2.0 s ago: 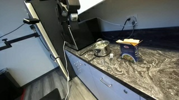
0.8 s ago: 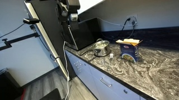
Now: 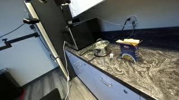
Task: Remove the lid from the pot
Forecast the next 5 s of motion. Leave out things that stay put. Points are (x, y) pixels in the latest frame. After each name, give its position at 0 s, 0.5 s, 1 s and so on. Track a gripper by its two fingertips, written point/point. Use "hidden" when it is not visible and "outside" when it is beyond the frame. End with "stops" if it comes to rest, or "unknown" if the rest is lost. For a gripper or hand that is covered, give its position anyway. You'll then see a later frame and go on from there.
gripper: (73, 29)/(70, 27) (80, 32)/(79, 29) (83, 34)/(82, 31) (83, 33)/(83, 31) (88, 37)/(88, 33) (92, 38)/(91, 34) (96, 39)/(95, 36) (99, 40)/(97, 38) (100, 41)/(99, 40) (100, 41)/(100, 40) (100, 39)/(100, 38)

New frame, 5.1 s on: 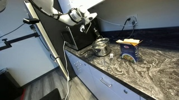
glass pot lid with black handle: (100, 42) (101, 39) (103, 37) (113, 41) (128, 45) (142, 49) (147, 52) (153, 54) (162, 59) (169, 65) (171, 71)
gripper: (100, 37)/(100, 37) (99, 34)/(99, 34) (103, 32)/(103, 32) (113, 34)/(113, 34) (127, 37)/(127, 36) (141, 40)/(142, 39) (141, 40)/(142, 39) (147, 46)/(148, 45) (162, 50)/(164, 49) (171, 56)/(173, 54) (172, 62)/(175, 60)

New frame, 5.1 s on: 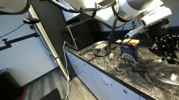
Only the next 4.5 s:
glass pot lid with black handle: (171, 72) (171, 76) (171, 77) (171, 78) stops
gripper: (173, 63)/(175, 61) (172, 67)/(175, 66) (172, 69)/(174, 68) (172, 70)/(174, 68) (169, 69)/(176, 66) (169, 64)/outside outside (173, 43)/(164, 34) (134, 37)/(125, 31) (115, 40)/(105, 35)

